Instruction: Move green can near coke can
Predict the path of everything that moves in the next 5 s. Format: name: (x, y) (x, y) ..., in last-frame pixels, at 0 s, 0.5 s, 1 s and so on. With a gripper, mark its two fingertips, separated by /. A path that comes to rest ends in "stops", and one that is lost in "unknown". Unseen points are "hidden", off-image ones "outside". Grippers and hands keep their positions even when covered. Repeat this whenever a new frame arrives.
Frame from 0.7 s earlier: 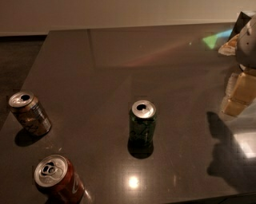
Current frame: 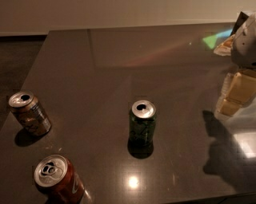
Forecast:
green can: (142, 124) (142, 124) (142, 124) (142, 124) (142, 124) (142, 124) (142, 121) (138, 121) (131, 126) (121, 135) (111, 145)
robot gripper: (214, 52)/(218, 118) (192, 63)/(200, 128) (175, 73)/(186, 138) (163, 79)/(174, 143) (152, 82)/(162, 145) (144, 87)/(152, 145) (138, 94)/(143, 136) (131, 101)/(135, 130) (123, 104)/(128, 137) (112, 111)/(119, 149) (100, 122)/(109, 161)

